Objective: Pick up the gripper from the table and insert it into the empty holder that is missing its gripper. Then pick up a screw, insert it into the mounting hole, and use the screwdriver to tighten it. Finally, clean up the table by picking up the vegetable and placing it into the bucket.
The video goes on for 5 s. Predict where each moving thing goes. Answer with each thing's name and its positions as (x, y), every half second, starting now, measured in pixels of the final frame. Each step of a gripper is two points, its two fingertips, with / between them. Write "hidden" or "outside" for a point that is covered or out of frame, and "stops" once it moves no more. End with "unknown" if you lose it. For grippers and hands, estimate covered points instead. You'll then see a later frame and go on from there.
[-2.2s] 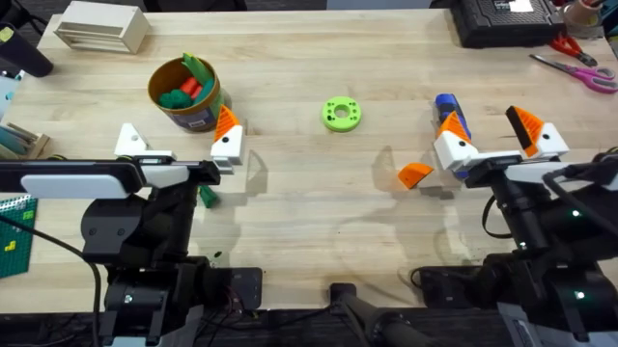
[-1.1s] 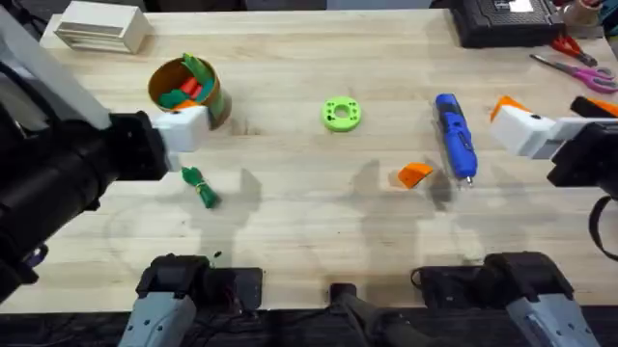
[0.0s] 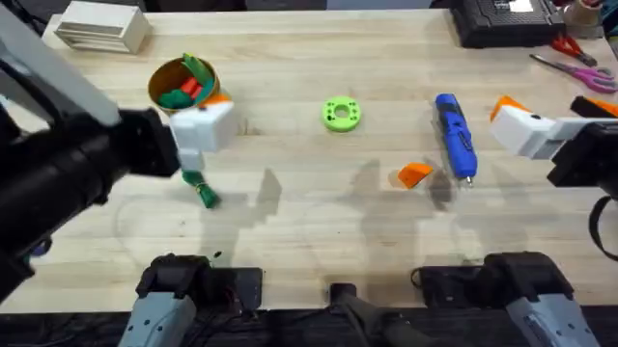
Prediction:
left gripper: (132, 110)/(224, 93) (157, 109)/(251, 109) (182, 108)/(278, 125) (209, 117)/(294, 140) (215, 118)/(298, 144) (215, 118)/(298, 144) (215, 118)/(298, 144) (238, 122)/(316, 163) (255, 130)/(326, 184) (260, 133)/(329, 191) (261, 133)/(329, 192)
right gripper: (504, 96)/(576, 99) (504, 96)/(576, 99) (504, 96)/(576, 99) (504, 96)/(576, 99) (504, 96)/(576, 99) (497, 98)/(567, 100) (464, 105)/(526, 102) (427, 117)/(477, 115) (416, 167)/(460, 158) (402, 181)/(441, 165) (404, 181)/(430, 168)

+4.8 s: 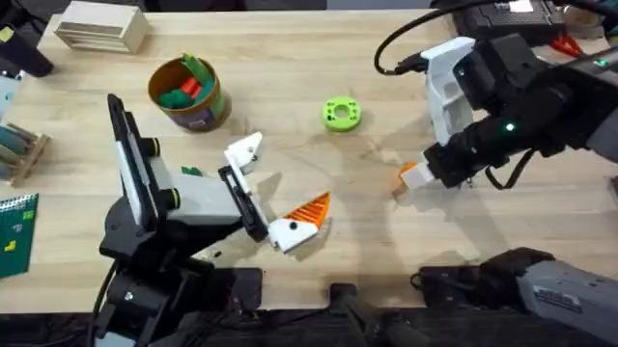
orange gripper finger: (414, 174) (416, 180) (385, 67) (346, 96) (307, 126) (280, 144) (270, 146) (259, 147) stops
left gripper: (261, 133)/(329, 192) (261, 133)/(329, 192) (261, 133)/(329, 192) (260, 133)/(329, 191) (260, 132)/(329, 190) (257, 131)/(327, 187) (251, 129)/(324, 181) (249, 128)/(323, 178) (247, 128)/(321, 175) (246, 127)/(320, 172) (264, 134)/(322, 175)
right gripper: (400, 181)/(435, 163) (411, 181)/(424, 174) (388, 64)/(400, 72) (351, 92)/(360, 101) (315, 120)/(321, 130) (289, 137)/(294, 148) (279, 138)/(285, 148) (266, 136)/(272, 148) (257, 136)/(264, 148) (253, 136)/(260, 148) (252, 131)/(263, 144)

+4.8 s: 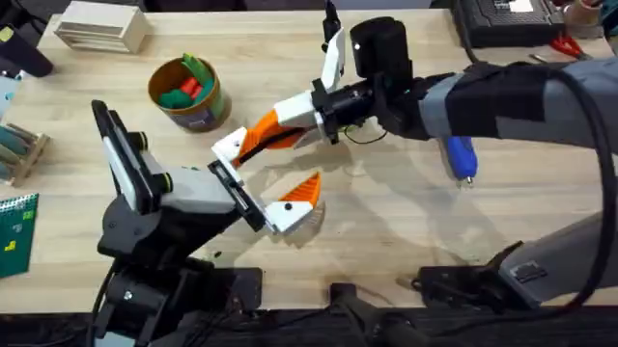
orange gripper finger: (253, 145) (263, 147) (269, 152) (269, 152) (269, 152) (269, 152) (268, 151) (265, 148) (260, 146) (257, 144) (255, 143)
left gripper: (245, 127)/(320, 171) (292, 144)/(324, 181) (299, 149)/(329, 191) (299, 149)/(329, 191) (299, 149)/(329, 192) (299, 150)/(329, 192) (297, 148)/(329, 190) (294, 145)/(327, 187) (288, 138)/(324, 181) (285, 135)/(323, 179) (283, 132)/(322, 177)
right gripper: (252, 135)/(259, 147) (252, 126)/(270, 138) (265, 94)/(281, 119) (277, 95)/(291, 117) (290, 95)/(300, 116) (282, 129)/(291, 143) (278, 143)/(286, 153) (277, 144)/(283, 151) (271, 138)/(276, 146) (268, 135)/(274, 145) (266, 134)/(272, 144)

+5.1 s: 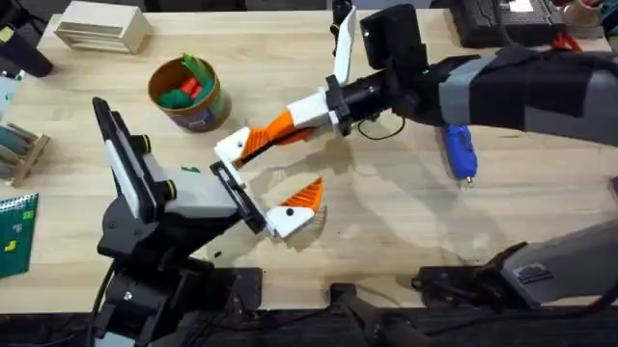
orange gripper finger: (255, 143) (261, 146) (268, 151) stops
left gripper: (283, 132)/(322, 176) (290, 137)/(325, 183) (297, 146)/(329, 193) stops
right gripper: (266, 134)/(271, 144) (257, 135)/(271, 144) (254, 138)/(272, 149) (287, 85)/(308, 100) (299, 94)/(319, 106) (311, 104)/(330, 111) (320, 108)/(335, 114) (326, 108)/(334, 112) (327, 107)/(332, 110) (328, 90)/(333, 93) (305, 76)/(309, 78)

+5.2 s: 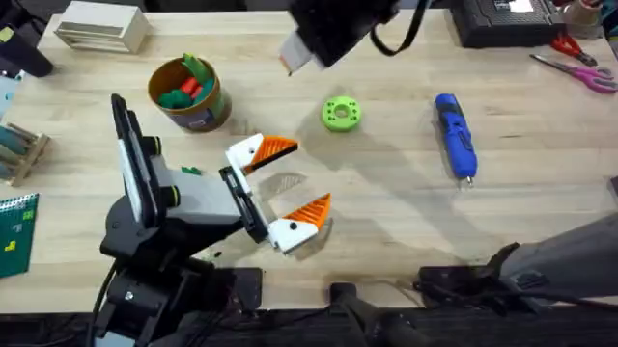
right gripper: (289, 73)/(294, 76) (268, 99)/(273, 102) (253, 130)/(258, 133) (249, 147)/(254, 149) (250, 149)/(255, 151) (252, 150)/(257, 152) (252, 150)/(257, 152) (251, 146)/(257, 148) (251, 142)/(257, 145) (248, 152)/(253, 154) (251, 150)/(256, 152)

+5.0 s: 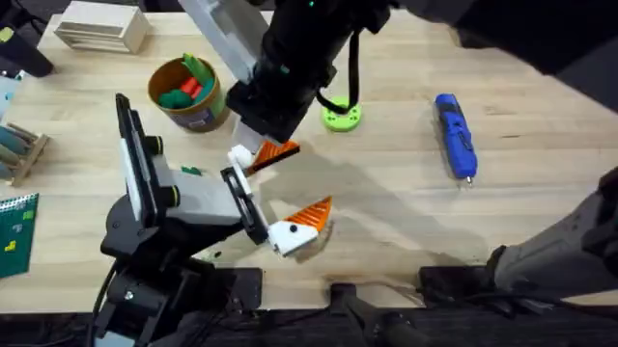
orange gripper finger: (270, 153) (271, 154) (271, 154) (271, 154) (271, 154) (270, 153) (270, 153) (277, 161) (288, 174) stops
small black screw: hidden hidden hidden hidden hidden (253, 151) (253, 151) (258, 161) (267, 176) stops
left gripper: (300, 148)/(331, 196) (300, 148)/(331, 196) (300, 148)/(331, 196) (300, 148)/(331, 195) (300, 148)/(331, 195) (299, 148)/(331, 195) (299, 147)/(331, 195) (305, 156)/(325, 186) (314, 169)/(316, 172) stops
right gripper: (251, 150)/(256, 152) (250, 152)/(255, 153) (249, 155)/(254, 157) (260, 150)/(265, 152) (281, 138)/(286, 140) (301, 126)/(307, 129) (319, 153)/(325, 155) (326, 168)/(334, 170) (332, 167)/(354, 167) (376, 135)/(414, 132) (431, 99)/(470, 96)

